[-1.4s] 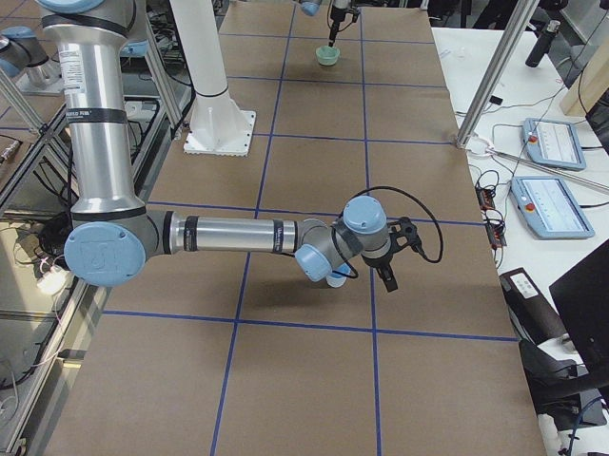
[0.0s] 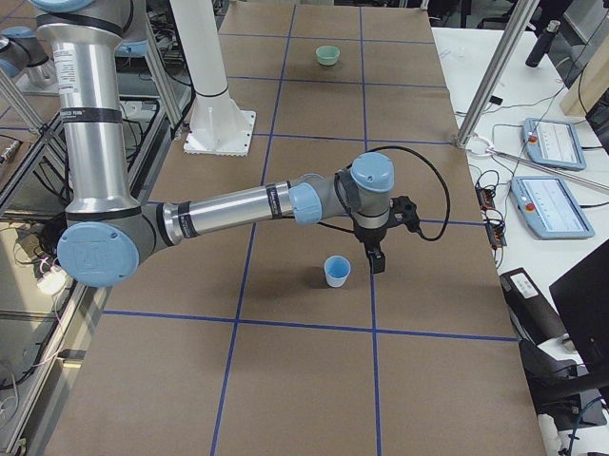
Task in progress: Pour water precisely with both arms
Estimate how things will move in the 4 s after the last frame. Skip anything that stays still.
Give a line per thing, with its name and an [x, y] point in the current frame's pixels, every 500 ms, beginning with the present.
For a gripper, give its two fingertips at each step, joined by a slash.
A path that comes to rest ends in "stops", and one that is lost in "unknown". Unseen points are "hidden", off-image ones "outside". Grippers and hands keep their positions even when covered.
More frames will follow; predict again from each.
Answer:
robot's right gripper: [363, 243]/[374, 271] [359, 243]/[367, 271] [354, 254]/[360, 284] [351, 260]/[357, 290] [350, 264]/[355, 295] [348, 259]/[353, 290] [349, 251]/[354, 282] stops

